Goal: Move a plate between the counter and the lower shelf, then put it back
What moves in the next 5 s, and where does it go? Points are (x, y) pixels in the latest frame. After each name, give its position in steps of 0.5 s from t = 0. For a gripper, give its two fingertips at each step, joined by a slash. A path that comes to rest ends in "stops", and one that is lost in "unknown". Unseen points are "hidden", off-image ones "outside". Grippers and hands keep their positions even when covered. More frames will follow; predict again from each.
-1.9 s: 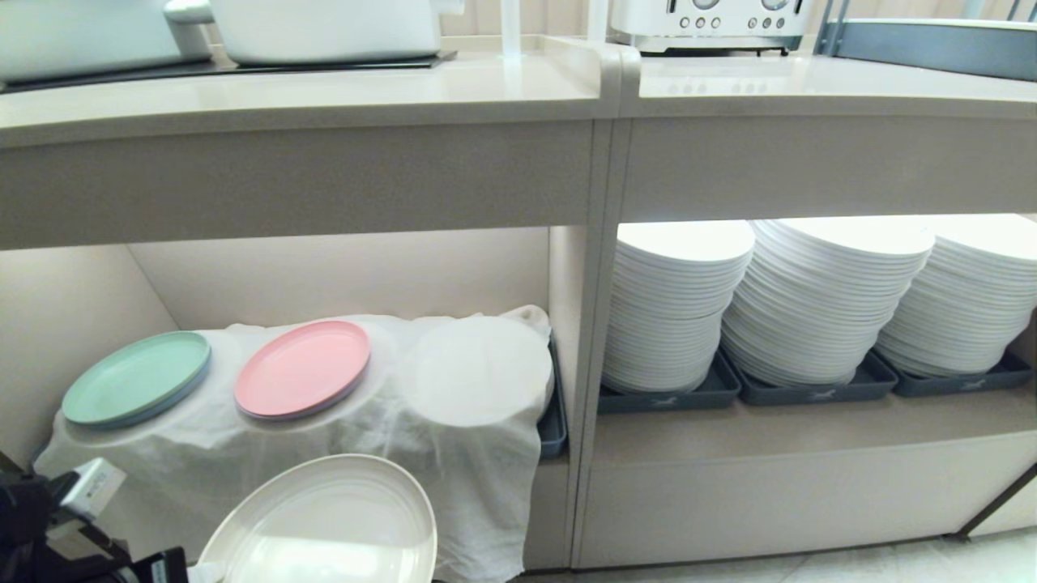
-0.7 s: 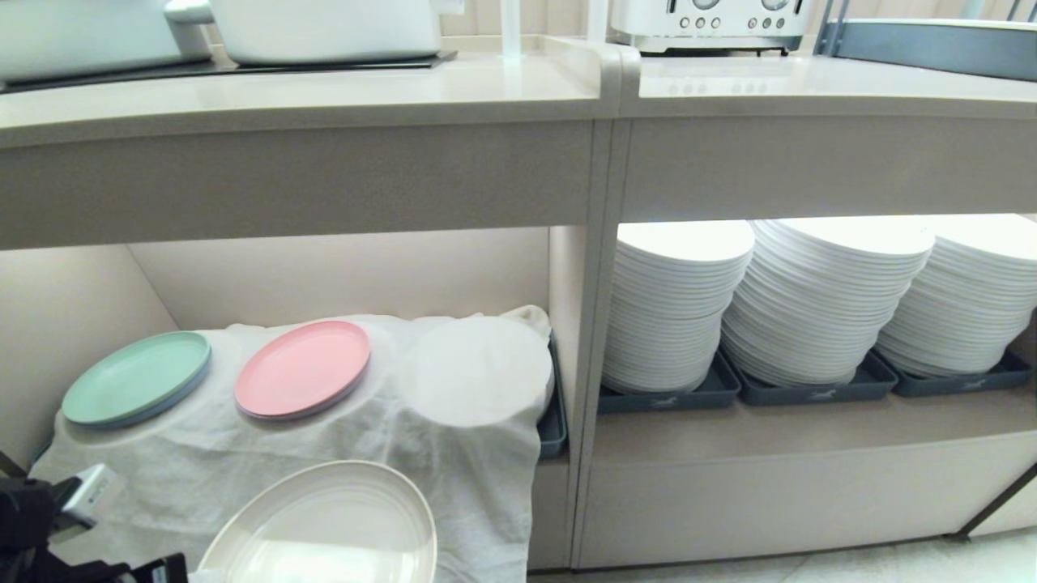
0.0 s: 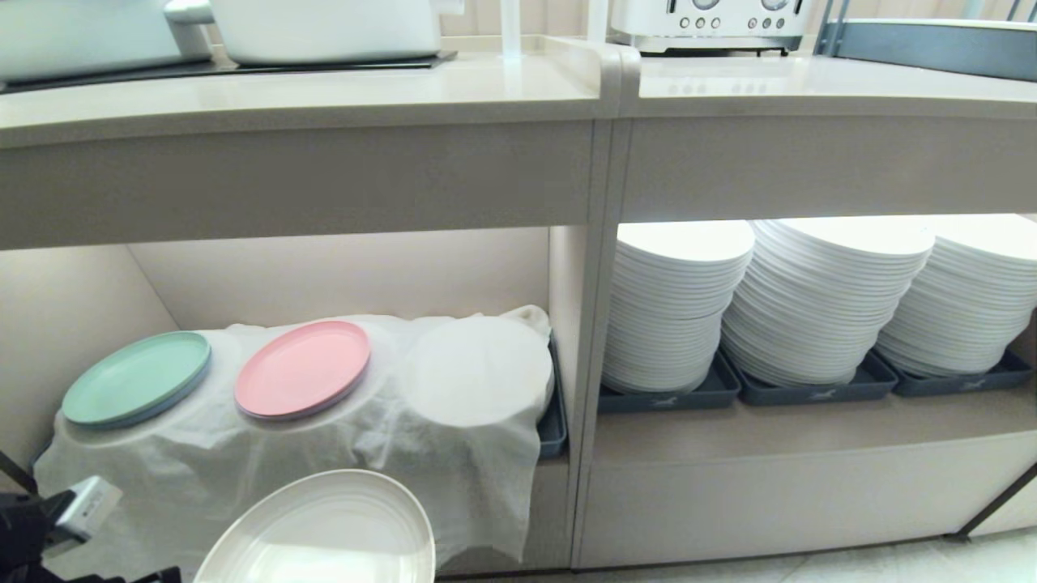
robot's left gripper: outside outside outside outside outside outside outside outside outside outside/(217, 581) (215, 563)/(218, 561)

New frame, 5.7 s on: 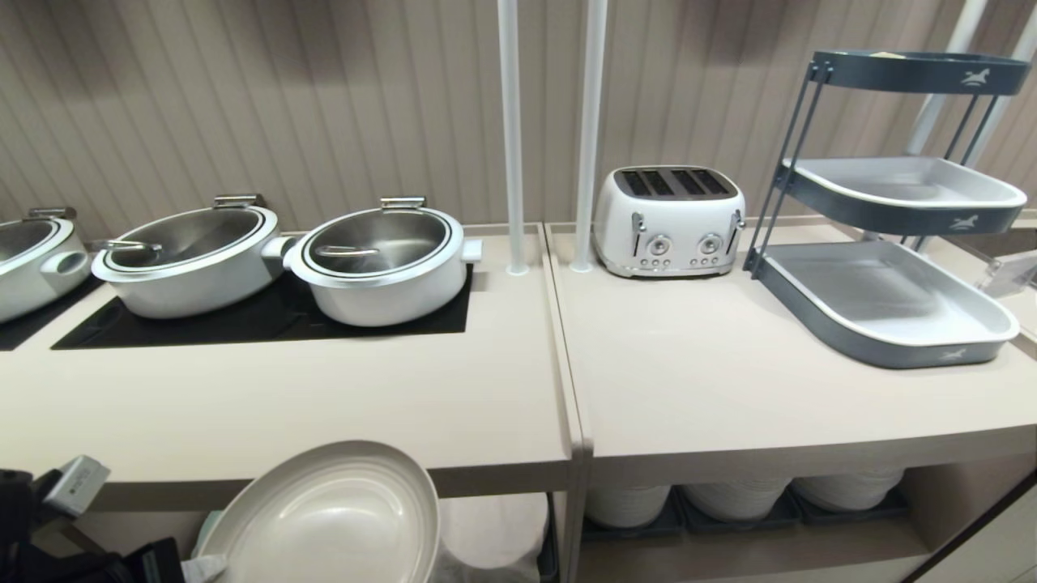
cream plate: (318, 541) (318, 542) (318, 544) (318, 544) (318, 545) (318, 546) (317, 546) (316, 546) (317, 543) (321, 534) (332, 504)
robot's left gripper: (218, 565)/(221, 563) (219, 567)/(222, 565) (219, 567)/(222, 565) (218, 568)/(222, 566) (219, 569)/(222, 567) (219, 569)/(222, 567) (218, 570)/(222, 568) (218, 568)/(221, 566) (218, 566)/(222, 564) (220, 560)/(223, 558) (240, 517)/(243, 515)

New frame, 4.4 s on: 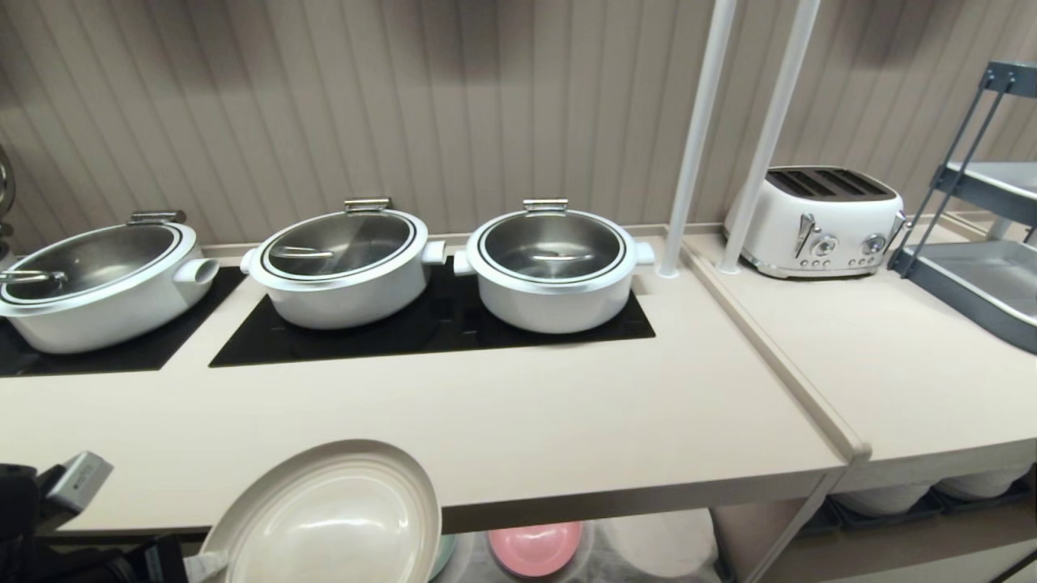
cream plate: (319, 539) (329, 511) (364, 481) (417, 451) (476, 419) (515, 414) (542, 427) (561, 428) stops
robot's left gripper: (219, 561)/(222, 559) (233, 528)/(236, 526) (278, 477)/(281, 476) (339, 428)/(342, 427) (404, 407)/(407, 406) (462, 404)/(464, 403) (479, 420)/(481, 419) (494, 418)/(496, 417) (498, 420)/(500, 419) (491, 424)/(506, 418) (475, 427)/(519, 412)

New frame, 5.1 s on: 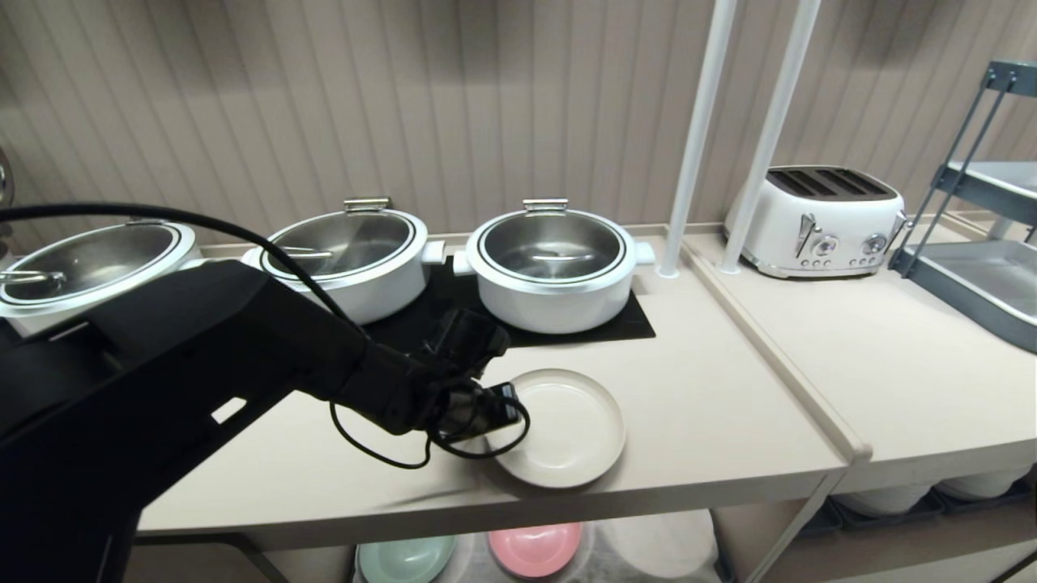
robot's left gripper: (474, 427)/(520, 411) (465, 425)/(521, 405) (454, 411)/(514, 388) (430, 425)/(494, 401) (427, 427)/(435, 424) (368, 451)/(370, 450) (294, 507)/(297, 506) (201, 567)/(204, 567) outside outside outside

